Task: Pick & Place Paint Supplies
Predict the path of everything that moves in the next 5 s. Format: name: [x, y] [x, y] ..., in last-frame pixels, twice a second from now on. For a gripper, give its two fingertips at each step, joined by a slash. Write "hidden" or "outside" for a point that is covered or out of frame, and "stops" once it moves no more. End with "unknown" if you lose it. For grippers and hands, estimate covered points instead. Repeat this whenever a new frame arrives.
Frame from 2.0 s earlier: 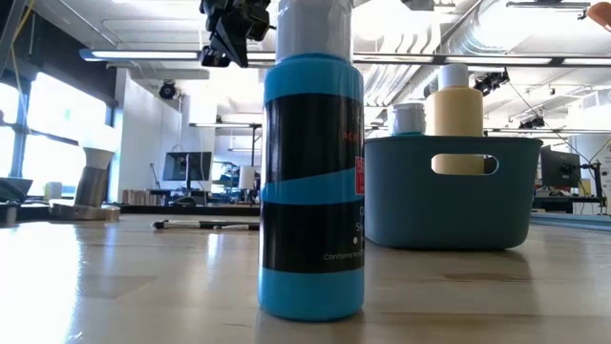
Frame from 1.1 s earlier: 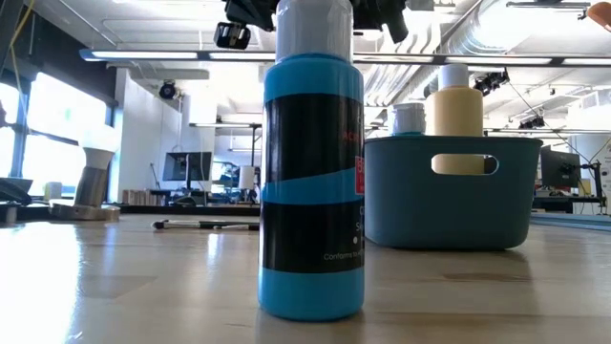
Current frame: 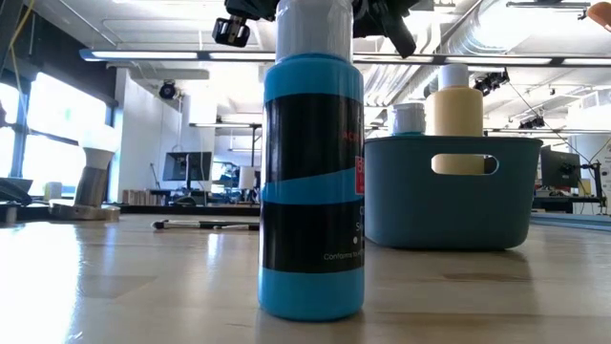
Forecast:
robot's left gripper: [270, 18]/[270, 18] [270, 9]/[270, 8] [267, 13]/outside outside [263, 20]/outside outside outside outside outside outside outside
robot's right gripper: [337, 33]/[336, 32] [336, 31]/[336, 30] [336, 31]/[336, 30] [341, 33]/[341, 32] outside outside outside outside outside outside outside

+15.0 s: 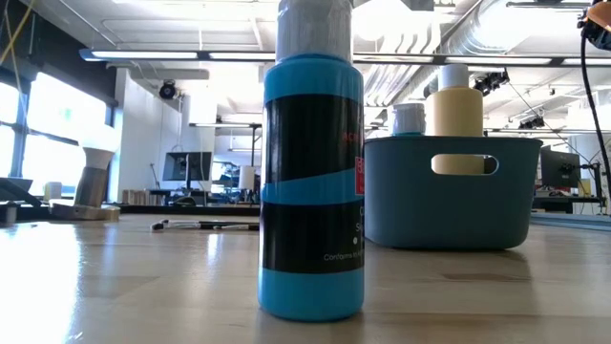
robot's left gripper: outside outside outside [338, 45]/[338, 45] [313, 91]/[313, 91] [323, 88]/[323, 88] [329, 95]/[329, 95] [360, 118]/[360, 118] [371, 136]/[373, 133] [375, 131]/[380, 123] [387, 110]/[387, 110]

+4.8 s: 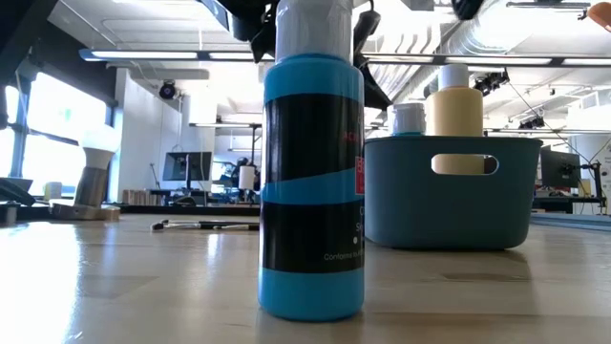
teal plastic basket: [451, 192] [451, 192] [451, 192] [451, 192] [451, 192] [451, 192] [451, 192] [451, 192] [451, 192] [439, 191] [416, 191]
yellow paint bottle: [454, 157] [454, 157] [454, 157] [454, 157] [454, 157] [454, 157] [454, 157] [454, 157] [454, 157] [445, 156] [426, 155]
small teal paint bottle: [407, 173] [407, 173] [407, 173] [407, 173] [407, 173] [407, 173] [407, 173] [407, 173] [407, 173] [395, 172] [371, 171]
robot's left gripper: [389, 107]/[389, 107] [382, 117]/[382, 116] [381, 118]/[381, 118] [382, 117]/[382, 117] [376, 101]/[376, 101] [341, 69]/[341, 69] [341, 47]/[341, 47] [338, 40]/[338, 40] [338, 39]/[338, 39] [338, 40]/[338, 40] [334, 44]/[334, 44]
robot's right gripper: outside outside outside outside outside [474, 79]/[474, 79] [501, 129]/[501, 129] [502, 179]/[502, 179] [490, 184]/[490, 184] [464, 189]/[464, 189] [442, 185]/[442, 185]

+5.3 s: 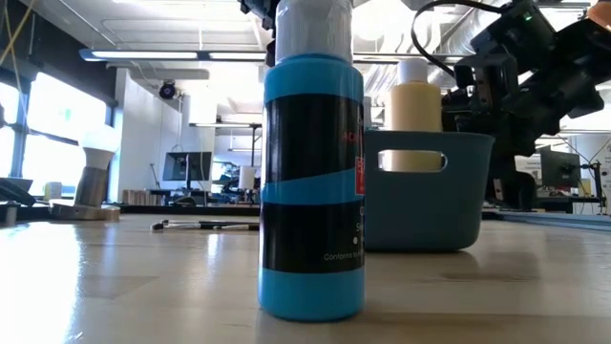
teal plastic basket: [400, 190] [362, 189] stops
yellow paint bottle: [413, 155] [383, 153] stops
robot's left gripper: [333, 46]/[333, 46] [328, 51]/[328, 51] [323, 56]/[323, 56] [323, 56]/[323, 56] [320, 61]/[320, 61] [318, 66]/[318, 66] [318, 76]/[318, 76] [334, 74]/[334, 74] [336, 72]/[336, 72] [336, 73]/[336, 73] [325, 86]/[325, 86]
robot's right gripper: [435, 181]/[435, 181] [411, 183]/[411, 183] [437, 172]/[437, 172] [427, 74]/[427, 75] outside outside outside outside outside outside [412, 6]/[412, 6]

